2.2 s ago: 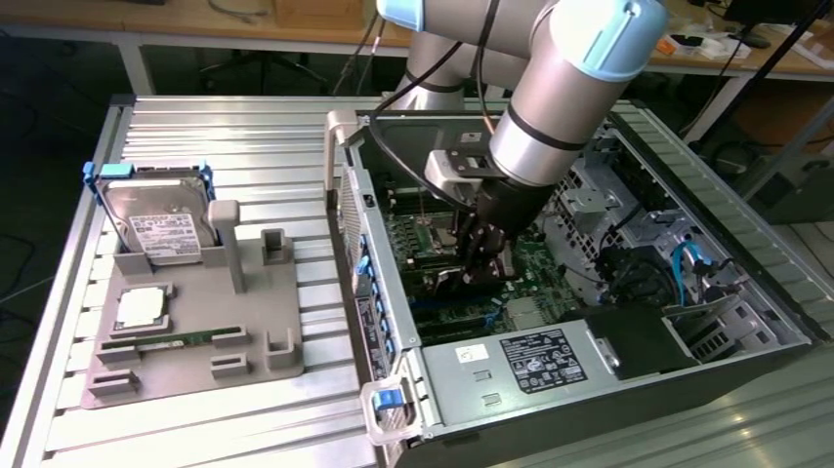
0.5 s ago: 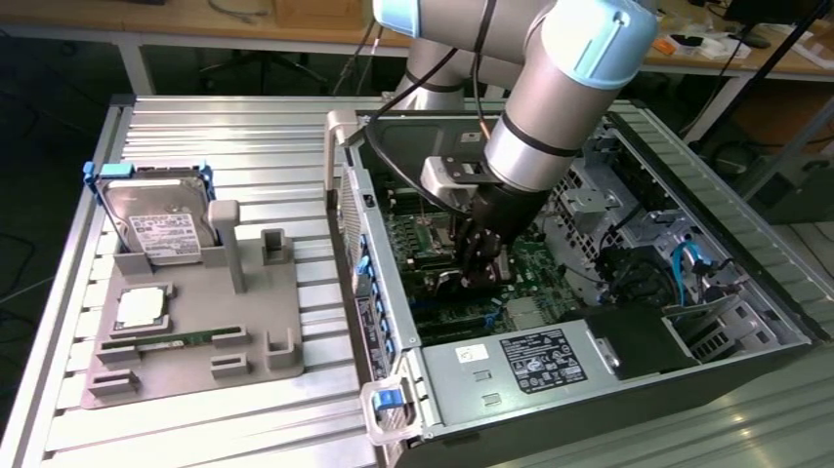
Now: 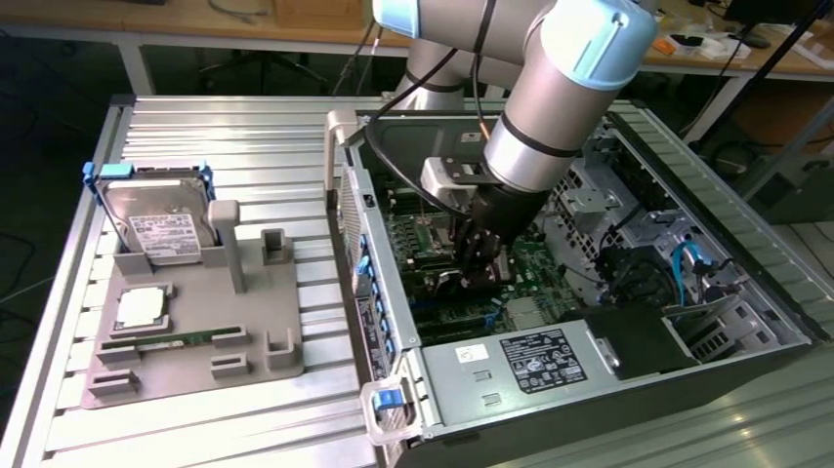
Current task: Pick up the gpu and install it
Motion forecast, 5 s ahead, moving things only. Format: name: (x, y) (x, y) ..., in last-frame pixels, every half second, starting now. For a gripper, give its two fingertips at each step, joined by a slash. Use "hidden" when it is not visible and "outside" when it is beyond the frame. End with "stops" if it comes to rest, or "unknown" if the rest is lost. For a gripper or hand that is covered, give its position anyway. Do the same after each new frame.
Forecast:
gripper: (452, 280)/(456, 291) (452, 280)/(456, 291) (451, 278)/(457, 293) (449, 269)/(460, 300) (448, 261)/(464, 305) (448, 259)/(465, 306) (450, 253)/(468, 300) (454, 240)/(473, 288) (456, 232)/(476, 279) (457, 237)/(474, 277) (459, 246)/(469, 271)

